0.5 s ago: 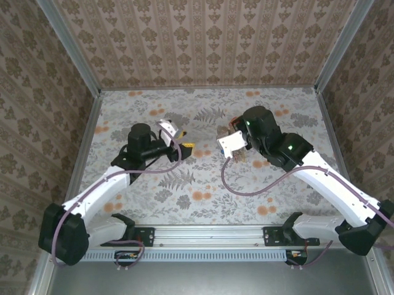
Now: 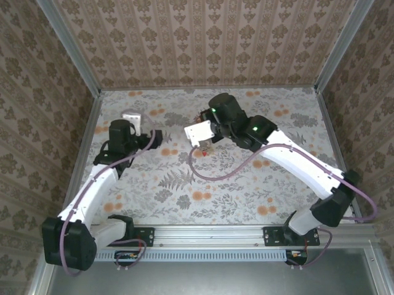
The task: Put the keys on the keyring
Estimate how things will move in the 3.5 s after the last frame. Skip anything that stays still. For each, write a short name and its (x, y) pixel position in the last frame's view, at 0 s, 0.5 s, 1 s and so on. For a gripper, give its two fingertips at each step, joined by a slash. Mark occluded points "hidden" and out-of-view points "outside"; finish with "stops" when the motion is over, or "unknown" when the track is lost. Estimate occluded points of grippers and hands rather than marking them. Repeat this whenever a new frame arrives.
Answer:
large keyring with tagged keys: (204, 134) (211, 138) (218, 141) (225, 145) stops
robot's left gripper: (137, 131)/(158, 132) (117, 139)/(139, 134) (126, 142)/(146, 136) (126, 143)/(148, 139) (115, 129)/(141, 131) (124, 150)/(146, 152) (122, 140)/(143, 141) (122, 139)/(143, 140)
robot's right gripper: (202, 120)/(202, 119) (201, 126)/(201, 125) (237, 137)/(237, 137) (257, 152)/(261, 145) (258, 126)/(283, 113) (270, 149)/(292, 149) (266, 135)/(287, 136) (264, 135)/(285, 136)

